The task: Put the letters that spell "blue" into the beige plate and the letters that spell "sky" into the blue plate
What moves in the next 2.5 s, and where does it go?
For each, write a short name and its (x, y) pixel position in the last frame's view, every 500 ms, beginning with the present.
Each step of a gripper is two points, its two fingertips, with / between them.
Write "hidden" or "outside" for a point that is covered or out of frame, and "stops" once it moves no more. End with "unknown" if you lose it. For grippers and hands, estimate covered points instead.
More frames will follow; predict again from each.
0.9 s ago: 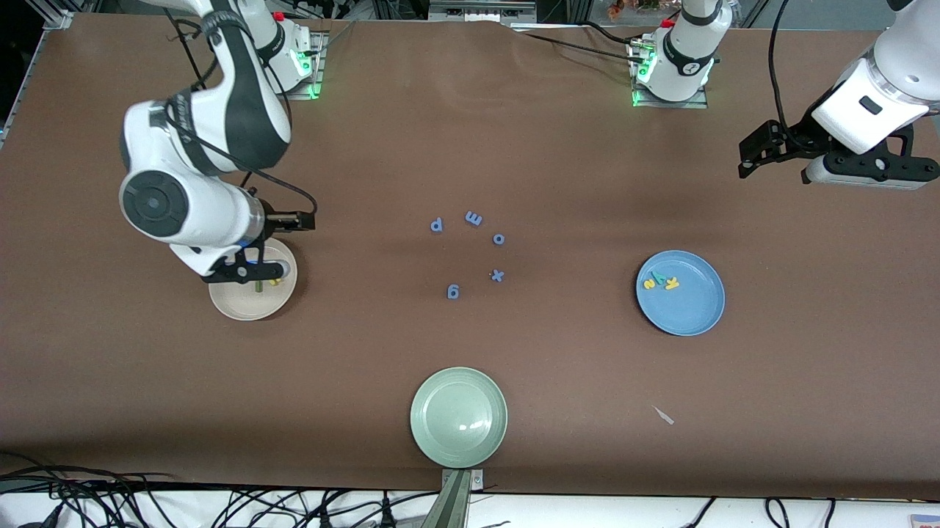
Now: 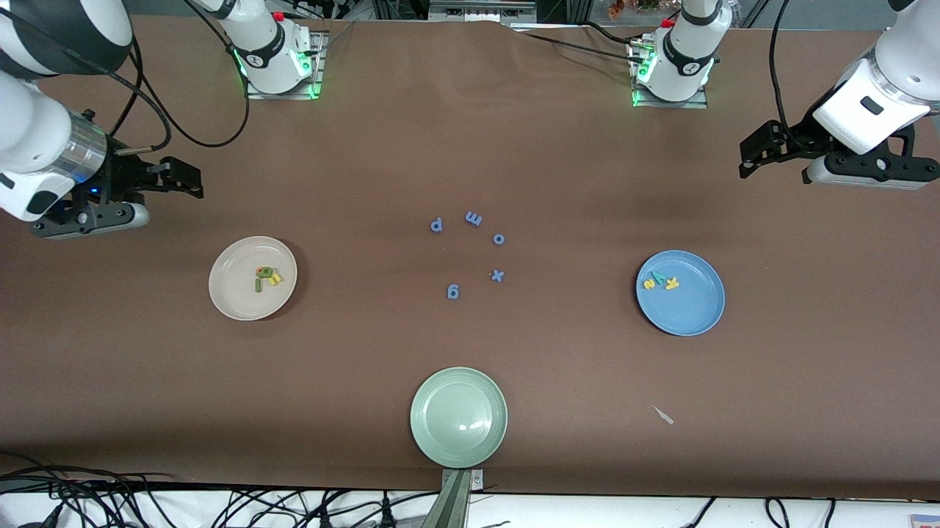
robot's right gripper: (146, 203)/(199, 194) (122, 201)/(177, 192) (109, 197)/(166, 189) (107, 198)/(164, 195) (103, 200)/(160, 199) (96, 203)/(153, 202)

